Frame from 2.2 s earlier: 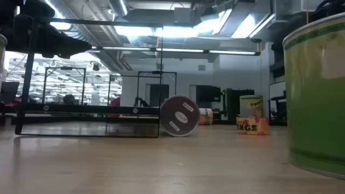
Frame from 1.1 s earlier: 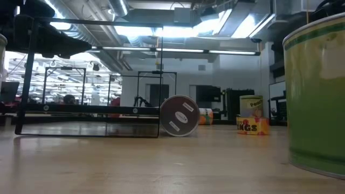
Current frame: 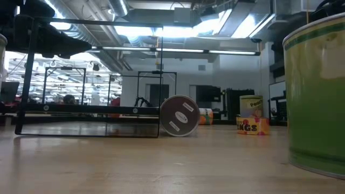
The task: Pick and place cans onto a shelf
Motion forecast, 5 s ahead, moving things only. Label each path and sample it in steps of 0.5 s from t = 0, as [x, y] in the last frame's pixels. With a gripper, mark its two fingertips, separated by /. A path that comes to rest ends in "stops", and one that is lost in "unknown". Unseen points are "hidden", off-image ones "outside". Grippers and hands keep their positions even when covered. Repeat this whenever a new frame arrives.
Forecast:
robot's left gripper: [90, 47]/[88, 45] [92, 40]/[90, 35] [90, 19]/[88, 11] [96, 13]/[93, 2] outside outside outside stops

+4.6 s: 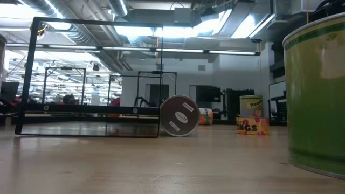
white fruit mix can: hidden hidden hidden hidden hidden hidden hidden hidden [137, 29] [129, 53] [115, 85]
robot's left gripper: outside outside outside outside outside outside outside outside [126, 28]/[126, 28] [120, 47]/[120, 47] [111, 77]/[111, 77]

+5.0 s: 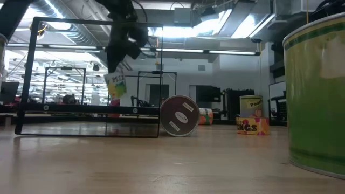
white fruit mix can: [115, 85] [115, 88] [115, 91] [115, 94] stops
robot's left gripper: [111, 77]/[111, 77] [107, 84]/[107, 84] [110, 85]/[110, 85] [110, 85]/[110, 85] [111, 85]/[111, 85] [113, 85]/[113, 85] [106, 83]/[106, 83] [111, 85]/[111, 85] stops

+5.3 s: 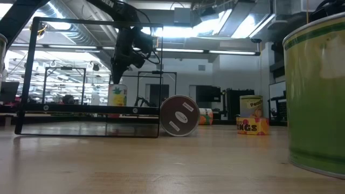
robot's left gripper: [115, 86]/[116, 86] [118, 85]/[119, 85] [120, 73]/[121, 73] [125, 71]/[127, 71] [125, 71]/[130, 71] [128, 72]/[133, 72] [127, 80]/[132, 81] [124, 84]/[130, 84] [117, 90]/[122, 91] [117, 89]/[118, 89] [116, 88]/[116, 88]

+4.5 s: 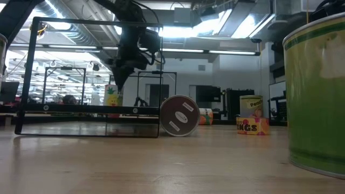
white fruit mix can: [113, 96] [120, 92] [125, 90] [119, 95] stops
robot's left gripper: [117, 89]/[118, 89] [116, 88]/[116, 88] [125, 78]/[125, 78] [117, 88]/[117, 88] [117, 90]/[116, 89] [121, 86]/[120, 86] [117, 81]/[116, 80] [118, 51]/[118, 50] [126, 52]/[126, 51] [142, 45]/[141, 44] [146, 40]/[146, 38]
robot's right gripper: [277, 45]/[272, 48] [277, 45]/[272, 48] [277, 45]/[272, 48] [277, 45]/[272, 48] [277, 45]/[272, 48] [277, 45]/[272, 48] [277, 45]/[272, 48] [277, 45]/[272, 48] [277, 45]/[272, 47] [277, 24]/[272, 28] [269, 9]/[267, 13]

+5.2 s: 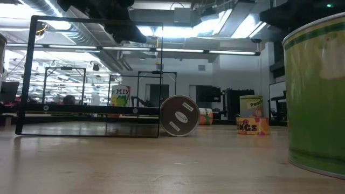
robot's right gripper: [258, 15]/[258, 19] [233, 22]/[235, 23] [214, 57]/[217, 57] [203, 67]/[204, 68] [205, 63]/[204, 67] [209, 66]/[208, 70] [237, 76]/[233, 80] [257, 95]/[252, 98] [256, 109]/[252, 111] [256, 116]/[252, 117] [256, 113]/[252, 115]

